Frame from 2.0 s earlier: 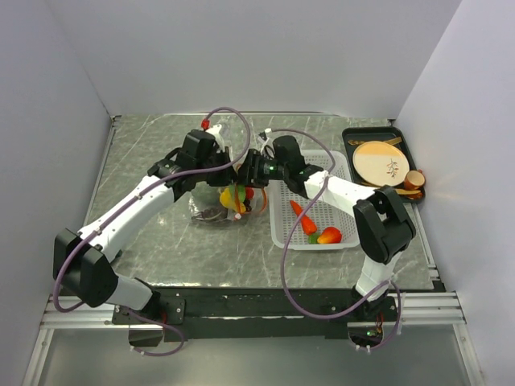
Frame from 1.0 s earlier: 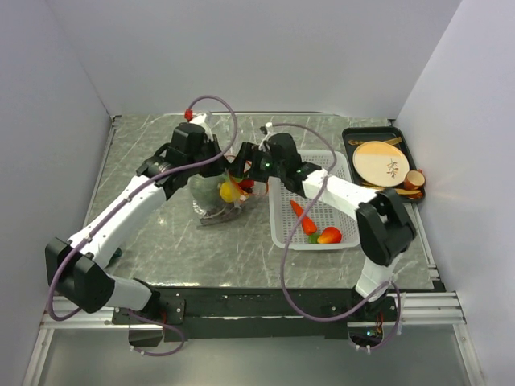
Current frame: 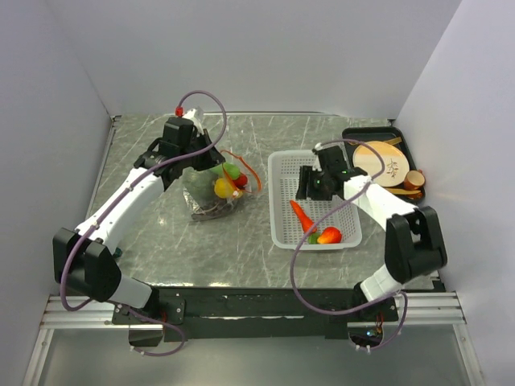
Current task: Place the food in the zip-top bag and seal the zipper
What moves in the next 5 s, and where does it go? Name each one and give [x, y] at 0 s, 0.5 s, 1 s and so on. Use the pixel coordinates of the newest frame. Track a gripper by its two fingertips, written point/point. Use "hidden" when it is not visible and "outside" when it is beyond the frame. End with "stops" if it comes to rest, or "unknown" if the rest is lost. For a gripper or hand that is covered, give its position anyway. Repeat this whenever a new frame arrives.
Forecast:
clear zip-top bag with orange zipper: [219, 187] [219, 187] [219, 187] [219, 187] [222, 189] [226, 192] [229, 193] [228, 191] [228, 187] [231, 186] [232, 189]
orange toy carrot: [305, 220] [304, 221] [302, 219] [297, 203] [271, 189] [254, 194] [250, 188] [245, 184] [238, 183] [241, 180] [248, 180]
yellow toy lemon: [225, 188] [225, 188] [225, 188] [226, 188] [229, 191] [234, 196] [235, 197] [231, 195] [225, 190] [227, 190] [232, 196]
red toy tomato: [239, 180] [239, 180] [239, 180] [239, 180] [242, 182] [245, 184] hidden hidden [248, 183] hidden [248, 170]
light green toy cucumber: [229, 170] [229, 170] [229, 170] [230, 171] [234, 175] [237, 179] hidden hidden hidden hidden [230, 176]
dark green toy melon: [200, 184] [200, 184] [200, 184] [201, 184] [206, 186] [212, 189] [214, 190] [211, 189] [211, 185] [215, 185] [217, 192]
dark purple toy grapes: [211, 211] [211, 211] [211, 211] [211, 211] [212, 212] [214, 213] [214, 211] [209, 206] [209, 202] [222, 205] [236, 215]
robot's left gripper: [224, 159]/[224, 159] [225, 159]/[225, 159] [225, 159]/[225, 159] [226, 160]/[226, 160] [234, 165]/[234, 165] [242, 172]/[242, 172] [245, 178]/[245, 178] [247, 177]/[247, 177] [242, 172]/[242, 172] [240, 167]/[240, 167] [235, 161]/[235, 161]
robot's right gripper: [298, 197]/[313, 198] [296, 218]/[311, 217] [302, 224]/[307, 223] [297, 196]/[304, 196] [264, 191]/[270, 189] [255, 196]/[261, 194] [245, 185]/[251, 183] [234, 176]/[240, 176] [228, 178]/[234, 177] [227, 173]/[240, 173] [240, 164]/[258, 164]

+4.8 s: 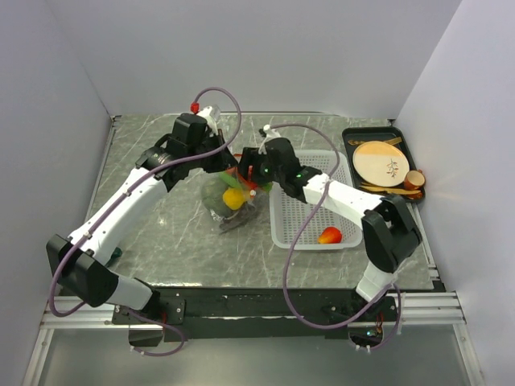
clear zip-top bag with orange zipper: [232, 192] [233, 184] [233, 184] [228, 184] [222, 190] [230, 207] [219, 204] [220, 187] [225, 187] stops
orange toy carrot: [247, 180] [248, 179] [246, 182] [233, 179] [220, 182] [224, 198] [215, 193] [219, 181] stops
yellow toy lemon: [233, 198] [229, 193] [228, 193] [223, 191] [230, 195] [243, 204] [225, 208] [217, 195] stops
red toy tomato: [248, 171] [249, 169] [249, 171] [246, 173] [239, 168] [226, 182] [228, 186] [236, 176] stops
light green toy cucumber: [230, 179] [230, 171] [229, 170] [226, 169] [216, 177] [217, 195] [207, 187] [218, 172] stops
dark green toy melon: [217, 195] [217, 187] [216, 187] [211, 186] [207, 198] [221, 223] [205, 214] [207, 190] stops
dark purple toy grapes: [237, 218] [234, 212] [231, 212] [222, 210] [230, 215] [248, 225] [230, 230] [219, 213] stops
robot's left gripper: [237, 163]/[237, 163] [232, 158]/[232, 158] [232, 157]/[232, 157] [233, 158]/[233, 158] [237, 163]/[237, 163] [239, 165]/[239, 165] [228, 163]/[228, 163] [227, 161]/[227, 161] [225, 164]/[225, 164] [223, 162]/[223, 162] [221, 162]/[221, 162]
robot's right gripper: [233, 173]/[250, 173] [256, 156]/[274, 158] [269, 176]/[271, 176] [253, 188]/[254, 188] [239, 175]/[241, 175] [230, 175]/[232, 175] [231, 188]/[232, 188] [231, 192]/[238, 191] [255, 169]/[265, 169] [258, 181]/[266, 181] [257, 189]/[257, 189]

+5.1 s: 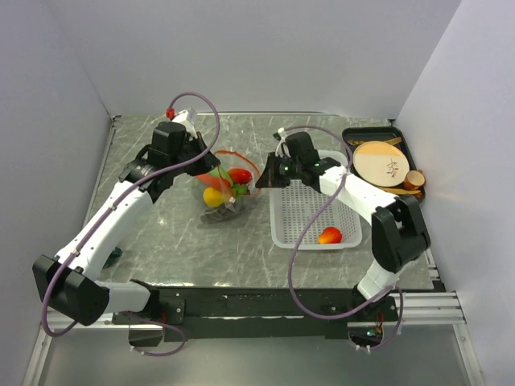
clear zip-top bag with orange zipper: [224, 186] [223, 159] [205, 169] [211, 174] [207, 178] [212, 192] [214, 191] stops
orange toy carrot: [218, 183] [209, 167] [197, 169] [203, 177] [200, 176] [208, 190] [208, 186] stops
red-orange toy mango: [330, 236] [330, 236] [330, 236] [330, 236] [330, 236] [330, 236] [330, 236] [330, 236] [330, 236] [327, 234] [317, 225]
yellow toy lemon: [213, 196] [216, 179] [193, 183] [199, 189] [194, 190] [204, 203] [206, 201] stops
red toy tomato: [239, 176] [229, 147] [219, 160] [224, 162] [223, 170] [230, 183] [232, 183] stops
light green toy cucumber: [220, 173] [218, 155] [204, 160] [207, 165] [206, 167] [215, 182] [217, 180] stops
dark green toy melon: [208, 190] [220, 167] [199, 173] [210, 181] [199, 181] [199, 192] stops
dark purple toy grapes: [219, 214] [232, 182] [200, 202] [211, 207] [200, 210] [206, 220] stops
robot's left gripper: [218, 161]/[218, 161] [208, 149]/[208, 149] [196, 146]/[196, 146] [197, 152]/[197, 152] [197, 147]/[197, 147] [206, 169]/[206, 169] [210, 165]/[210, 165] stops
robot's right gripper: [256, 185]/[256, 185] [229, 156]/[229, 156] [224, 168]/[224, 168] [226, 168]/[226, 168] [227, 173]/[227, 173] [233, 188]/[238, 188] [257, 182]/[272, 181] [309, 200]/[332, 207] [321, 220]/[344, 232] [318, 227]/[339, 237] [312, 222]/[328, 229]

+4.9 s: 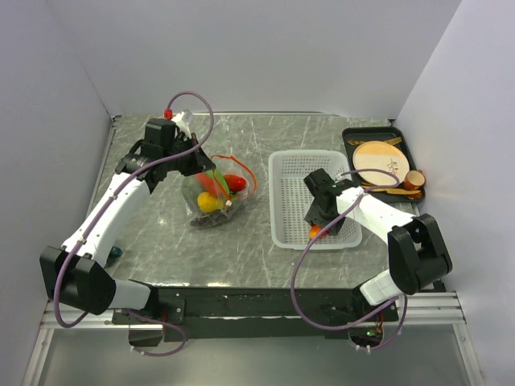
red-orange toy mango: [319, 231] [307, 202] [299, 199] [298, 199] [296, 195] [288, 172] [247, 175] [234, 184] [236, 180] [247, 178] [244, 179]
yellow toy lemon: [209, 202] [209, 202] [209, 202] [209, 202] [209, 202] [209, 202] [210, 202] [211, 202] [215, 203] [221, 204] [220, 204]
red toy tomato: [234, 183] [234, 183] [234, 183] [234, 183] [234, 183] [234, 183] [234, 183] [241, 186] [245, 188] [248, 184] [249, 183]
dark green toy melon: [198, 190] [198, 190] [198, 190] [198, 190] [198, 190] [198, 190] [198, 190] [202, 190] [206, 191] stops
dark purple toy grapes: [208, 220] [208, 220] [208, 220] [208, 220] [208, 220] [208, 220] [208, 220] [210, 220] [214, 220] [222, 223] [222, 222]
robot's left gripper: [214, 166]/[214, 166] [213, 165]/[213, 165] [213, 166]/[213, 166] [213, 166]/[213, 166] [213, 166]/[213, 166] [213, 165]/[213, 165] [216, 165]/[216, 165] [221, 167]/[221, 167] stops
robot's right gripper: [314, 225]/[330, 233] [301, 195]/[317, 201] [292, 195]/[309, 197] [290, 196]/[310, 198] [291, 195]/[307, 197] [287, 173]/[303, 177] [242, 172]/[255, 171] [229, 185]/[241, 183] [229, 178]/[242, 175] [234, 177]/[256, 173] [257, 164]/[281, 165]

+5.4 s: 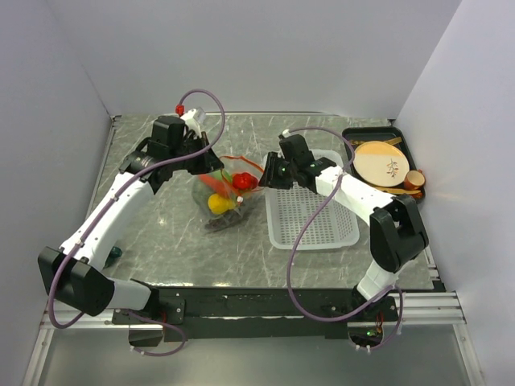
clear zip-top bag with orange zipper: [226, 191] [232, 188] [241, 184] [223, 189] [230, 189] [226, 191] [226, 191] [226, 191] [226, 190] [227, 189] [235, 186]
orange toy carrot: [218, 187] [225, 185] [236, 183] [214, 186] [220, 185] [218, 186] [218, 186] [217, 186] [217, 185] [220, 188] [227, 189]
red-orange toy mango: [241, 181] [248, 179] [257, 175] [243, 187] [245, 187] [242, 187] [243, 188] [242, 187] [241, 187] [242, 187] [246, 183]
yellow toy lemon: [220, 203] [227, 202] [239, 199] [211, 202] [219, 203] [215, 203] [215, 203] [215, 203] [214, 203] [217, 204] [228, 202]
red toy tomato: [249, 183] [253, 176] [258, 167] [240, 182] [249, 183] [248, 185] [249, 187] [249, 187] [248, 186] [246, 181] [246, 168]
light green toy cucumber: [226, 177] [232, 175] [242, 171] [219, 174] [227, 174] [226, 176] [226, 175] [225, 175] [225, 175] [226, 177] [232, 175]
dark green toy melon: [209, 193] [216, 191] [227, 188] [202, 190] [215, 189] [210, 189] [210, 189] [210, 189] [209, 189] [212, 190] [223, 187]
dark purple toy grapes: [221, 222] [230, 218] [244, 213] [211, 219] [222, 218] [217, 219] [216, 220] [216, 220] [216, 220] [220, 220] [235, 216]
robot's left gripper: [223, 165]/[223, 165] [225, 165]/[225, 165] [235, 167]/[235, 167] [219, 157]/[219, 157] [222, 163]/[222, 163] [222, 164]/[222, 164] [222, 164]/[222, 164] [222, 164]/[222, 164] [222, 164]/[222, 164] [229, 168]/[229, 168] [243, 169]/[243, 169]
robot's right gripper: [259, 184]/[268, 185] [255, 178]/[256, 178] [227, 150]/[228, 150] [238, 150]/[257, 150] [255, 195]/[272, 200] [258, 186]/[270, 189] [259, 188]/[269, 192] [262, 187]/[273, 191] [260, 190]/[268, 193] [259, 182]/[259, 182] [249, 170]/[249, 170]

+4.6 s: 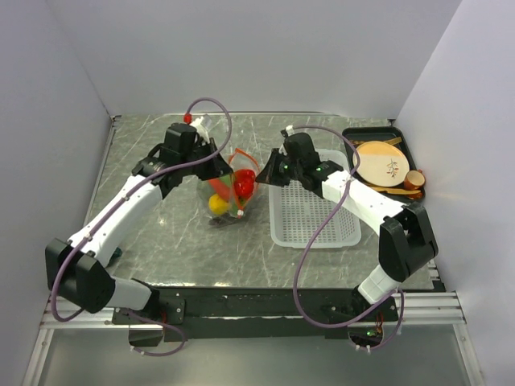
yellow toy lemon: [219, 204] [230, 202] [234, 205] [225, 202] [225, 203] [225, 203] [225, 203] [226, 204] [225, 205] [224, 203] [221, 202]
red toy tomato: [245, 178] [246, 165] [244, 174] [247, 171] [249, 172] [251, 173] [252, 174] [253, 175] [251, 175] [252, 177] [254, 179]
light green toy cucumber: [226, 179] [233, 175] [228, 178] [230, 172] [231, 173] [231, 174] [232, 174] [233, 175] [232, 175] [234, 174] [237, 174]
dark green toy melon: [214, 191] [226, 187] [214, 191] [223, 184] stops
dark purple toy grapes: [222, 220] [238, 216] [236, 215] [229, 217] [229, 218] [229, 218] [229, 218] hidden hidden hidden hidden
robot's left gripper: [232, 171]/[232, 171] [245, 169]/[245, 169] [250, 168]/[250, 168] [245, 156]/[250, 154] [236, 162]/[252, 156] [213, 196]/[229, 188] [229, 225]/[238, 215] [235, 216]/[238, 208] [244, 219]/[246, 210] [243, 214]/[244, 210] [239, 211]/[239, 211]
robot's right gripper: [257, 179]/[257, 179] [249, 168]/[249, 168] [246, 166]/[246, 166] [252, 172]/[252, 172] [255, 176]/[255, 176] [258, 176]/[258, 176] [257, 178]/[257, 178] [257, 180]/[257, 180] stops

